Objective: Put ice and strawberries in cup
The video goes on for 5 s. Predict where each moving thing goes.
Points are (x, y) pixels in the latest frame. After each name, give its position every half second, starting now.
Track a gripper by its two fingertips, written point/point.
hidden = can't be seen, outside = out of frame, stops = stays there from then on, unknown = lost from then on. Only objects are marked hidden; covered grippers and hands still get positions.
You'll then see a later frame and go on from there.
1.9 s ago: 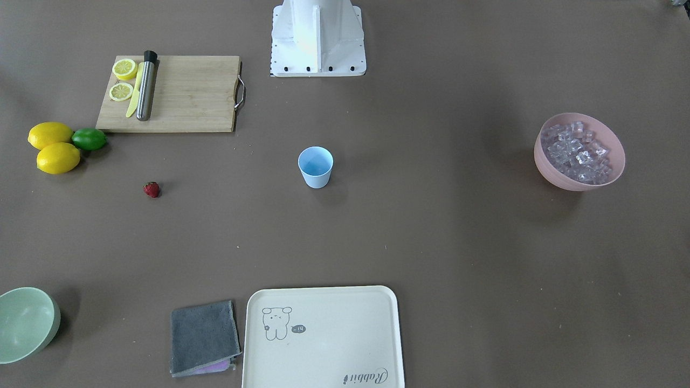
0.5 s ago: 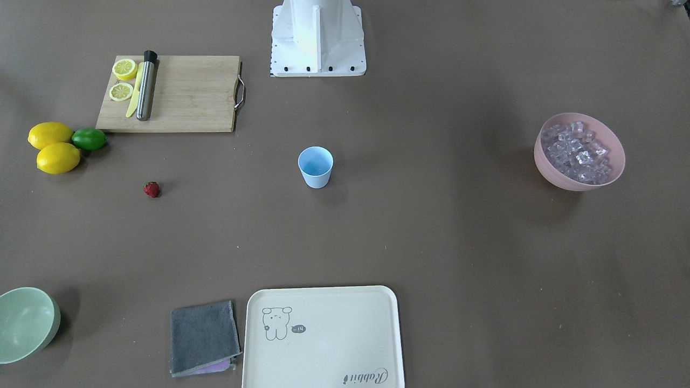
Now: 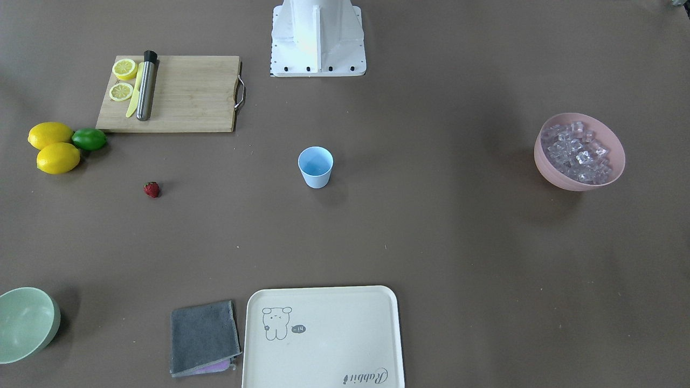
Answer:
robot's left gripper: outside outside outside outside outside outside outside outside outside outside/(663, 129) (679, 136)/(637, 128)

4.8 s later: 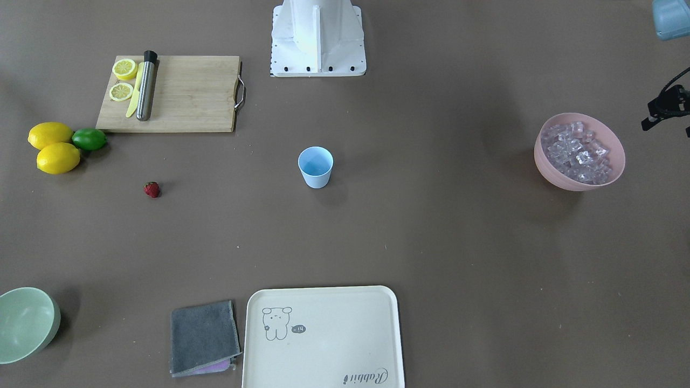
robot's left gripper: (687, 134)/(645, 127) (676, 138)/(635, 130) outside/(650, 134) outside/(649, 132) (657, 140)/(615, 137) (618, 149)/(580, 145) (607, 157)/(572, 153) (607, 158)/(573, 154) (610, 158)/(573, 154) (610, 162)/(575, 158) (603, 162)/(573, 159)

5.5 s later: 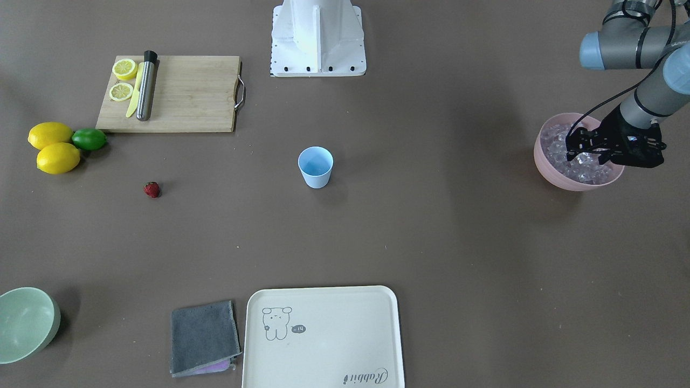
robot's left gripper: (597, 161)/(566, 157) (595, 160)/(565, 156) (589, 160)/(564, 156) (586, 158)/(560, 153) (594, 154)/(566, 149) (593, 154)/(565, 150) (582, 155)/(555, 150) (581, 155)/(554, 150) (581, 155)/(555, 151) (574, 155)/(560, 152) (574, 154)/(555, 150)

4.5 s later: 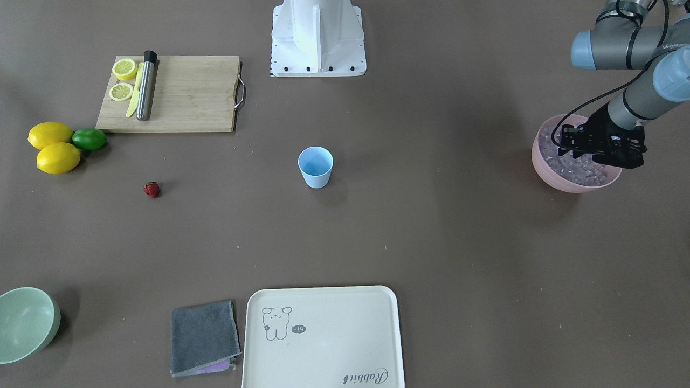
clear ice cube: (567, 153) (566, 153) (564, 152) (568, 151) (589, 148) (584, 146) (518, 143) (415, 135) (344, 136) (331, 153) (317, 170)
robot's left gripper: (574, 155)/(560, 152) (574, 154)/(555, 150) (569, 153)/(556, 151) (565, 152)/(555, 150) (587, 149)/(576, 146) (615, 158)/(603, 154) (510, 145)/(499, 140) (388, 129)/(378, 125) (337, 140)/(327, 137) (322, 162)/(312, 159) (318, 163)/(307, 159)

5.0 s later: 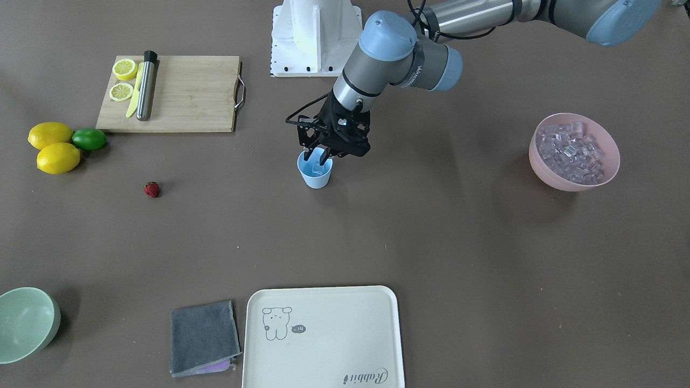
robot's left gripper: (319, 162)/(307, 158) (348, 150)/(316, 143) (451, 175)/(418, 169) (576, 178)/(543, 169) (626, 165)/(593, 160) (627, 152)/(597, 148) (613, 142)/(585, 139) (597, 141)/(571, 138) (594, 134)/(569, 131) stops

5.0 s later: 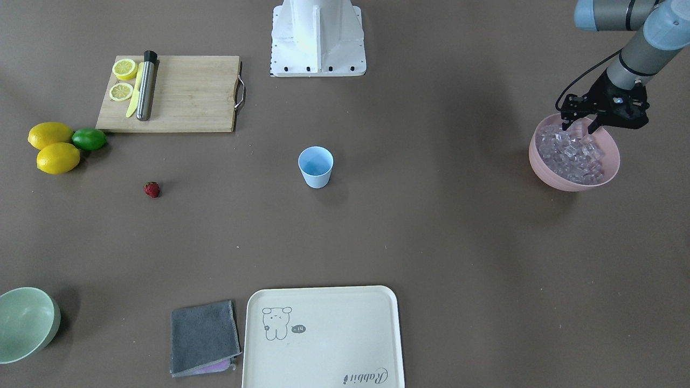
clear ice cube: (577, 128) (577, 128) (577, 128) (576, 129) (575, 129) (578, 129) (591, 131) (577, 143) (447, 138) (391, 142) (350, 148)
robot's left gripper: (589, 131)/(565, 127) (588, 131)/(566, 128) (588, 131)/(566, 128) (584, 131)/(567, 129) (579, 131)/(568, 129) (581, 128)/(570, 126) (604, 140)/(591, 138) (564, 153)/(551, 150) (445, 140)/(433, 136) (362, 149)/(350, 145) (328, 156)/(317, 152)

